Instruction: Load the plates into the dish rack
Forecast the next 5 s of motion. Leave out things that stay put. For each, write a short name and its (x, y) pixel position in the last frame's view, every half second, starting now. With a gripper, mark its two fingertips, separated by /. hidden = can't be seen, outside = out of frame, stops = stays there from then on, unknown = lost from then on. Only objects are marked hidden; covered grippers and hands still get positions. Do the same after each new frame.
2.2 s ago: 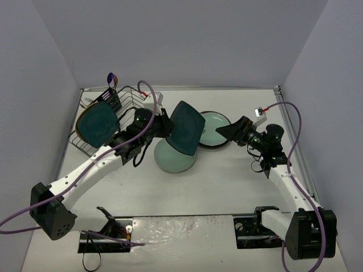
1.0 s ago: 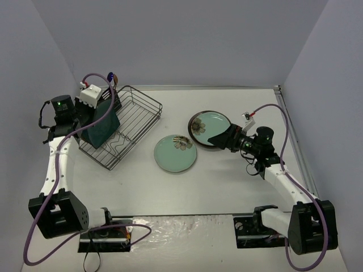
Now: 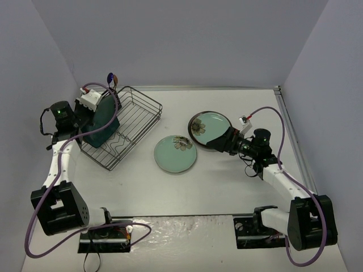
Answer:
dark teal square plate: (102, 118) (102, 118) (100, 114) (102, 115) (103, 118) (104, 121) (104, 124) stops
robot's left gripper: (97, 108)/(97, 108) (97, 107)/(98, 107) (95, 101)/(95, 101) (99, 103)/(99, 103) (100, 110)/(101, 110) (102, 118)/(102, 118) (96, 119)/(99, 121) (80, 113)/(95, 116) (76, 121)/(97, 116) (102, 151)/(120, 145) (109, 157)/(125, 152)
robot's right gripper: (207, 144)/(215, 145) (206, 145)/(214, 147) (205, 145)/(213, 147) (205, 146)/(212, 148) (205, 146)/(212, 148) (204, 147)/(211, 148) (203, 147)/(210, 149) (200, 151)/(211, 153) (189, 159)/(201, 162) (185, 154)/(191, 157) (189, 157)/(189, 157)

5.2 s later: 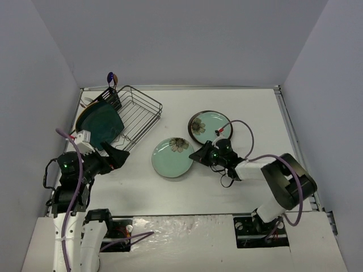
light green flower plate: (173, 157) (168, 152) (166, 149) (164, 149) (141, 137) (109, 118) (106, 122) (105, 124) (105, 121) (108, 127) (108, 131)
robot's left gripper: (114, 159)/(128, 153) (134, 153)/(146, 148) (148, 152)/(155, 149) (150, 147)/(151, 147) (131, 136)/(133, 136) (102, 111)/(104, 112) (100, 114)/(101, 115) (101, 119)/(102, 120) (101, 114)/(102, 115) (104, 120)/(105, 121) (104, 124)/(108, 127)
robot's right gripper: (190, 157)/(190, 157) (186, 149)/(186, 149) (184, 148)/(184, 148) (184, 146)/(186, 147) (186, 145)/(196, 144) (193, 144)/(205, 142) (199, 144)/(210, 144) (200, 146)/(210, 145) (200, 148)/(210, 148) stops

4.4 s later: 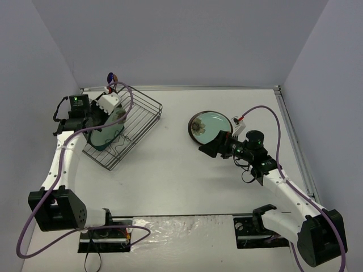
light green flower plate: (210, 129) (210, 129) (210, 129) (210, 129) (210, 129) (208, 127) (204, 126) (200, 126) (195, 126) (204, 133) (209, 135)
cream plate with dark metallic rim: (210, 130) (210, 130) (210, 130) (210, 130) (210, 130) (210, 129) (206, 128) (203, 128) (201, 128) stops
robot's left gripper: (104, 120)/(105, 121) (104, 125)/(108, 127) (90, 112)/(108, 121) (80, 124)/(103, 123) (100, 143)/(120, 142) (99, 143)/(120, 142) (100, 143)/(120, 143) (100, 144)/(121, 143) (101, 144)/(121, 144) (101, 144)/(122, 144) (111, 146)/(130, 144)
robot's right gripper: (200, 148)/(210, 147) (200, 148)/(210, 148) (207, 140)/(221, 143) (219, 134)/(231, 139) (219, 132)/(229, 136) (215, 127)/(226, 133) (211, 123)/(223, 128) (210, 124)/(217, 126) (211, 132)/(211, 132) (223, 135)/(223, 135) (228, 137)/(228, 137)

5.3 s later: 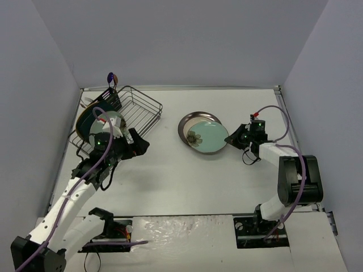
light green flower plate: (208, 137) (205, 139) (203, 142) (201, 142) (197, 142) (192, 140) (190, 137) (192, 133) (178, 133) (141, 112) (123, 122)
cream plate with dark metallic rim: (200, 130) (201, 134) (202, 137) (201, 138) stops
robot's left gripper: (132, 148)/(148, 144) (167, 143)/(182, 135) (183, 152)/(194, 144) (187, 152)/(194, 146) (186, 153)/(191, 148) (181, 150)/(183, 148) (177, 142)/(178, 142) (177, 136)/(177, 136) (164, 135)/(164, 135) (123, 108)/(124, 108) (106, 112)/(107, 112)
robot's right gripper: (225, 140)/(225, 140) (222, 142)/(222, 142) (220, 142)/(220, 142) (219, 142)/(219, 142) (215, 144)/(215, 144) (210, 143)/(210, 143) (207, 141)/(207, 141) (199, 139)/(207, 143) (204, 132)/(214, 135) (208, 134)/(220, 135) (207, 138)/(219, 139)

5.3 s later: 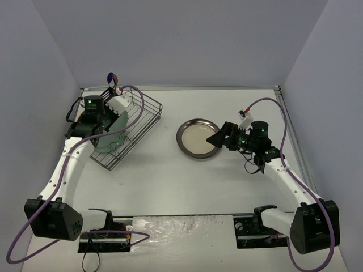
cream plate with dark metallic rim: (199, 139) (199, 139) (199, 139) (199, 139) (198, 139) (194, 137) (193, 139) (189, 133) (185, 126) (182, 131) (163, 127)
robot's left gripper: (107, 118)/(108, 118) (109, 124)/(110, 124) (105, 119)/(110, 124) (87, 111)/(109, 118) (85, 140)/(109, 137) (103, 149)/(123, 145) (117, 146)/(132, 140) (146, 141)/(160, 136) (168, 131)/(176, 128) (168, 129)/(169, 128) (149, 124)/(150, 125)
robot's right gripper: (207, 140)/(219, 141) (207, 141)/(219, 143) (207, 142)/(218, 146) (209, 140)/(221, 146) (208, 141)/(219, 147) (210, 141)/(210, 141) (209, 137)/(210, 137) (207, 128)/(207, 128) (204, 128)/(204, 129) (204, 131)/(205, 131) (205, 135)/(213, 137)

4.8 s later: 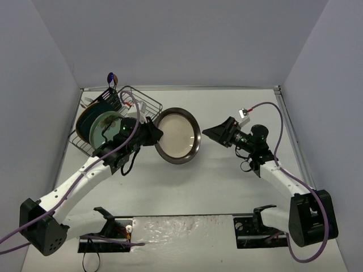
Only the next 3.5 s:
cream plate with dark metallic rim: (177, 135) (142, 114) (113, 119) (115, 134) (116, 136) stops
robot's left gripper: (161, 132)/(162, 132) (127, 105)/(128, 106) (107, 109)/(108, 110) (112, 121)/(112, 121) (107, 120)/(116, 127) (68, 117)/(95, 119) (57, 166)/(84, 159) (56, 178)/(83, 170)
robot's right gripper: (203, 132)/(209, 136) (206, 139)/(215, 141) (206, 143)/(216, 144) (207, 144)/(217, 146) (208, 146)/(218, 147) (217, 134)/(231, 136) (244, 123)/(265, 123) (260, 138)/(284, 140)

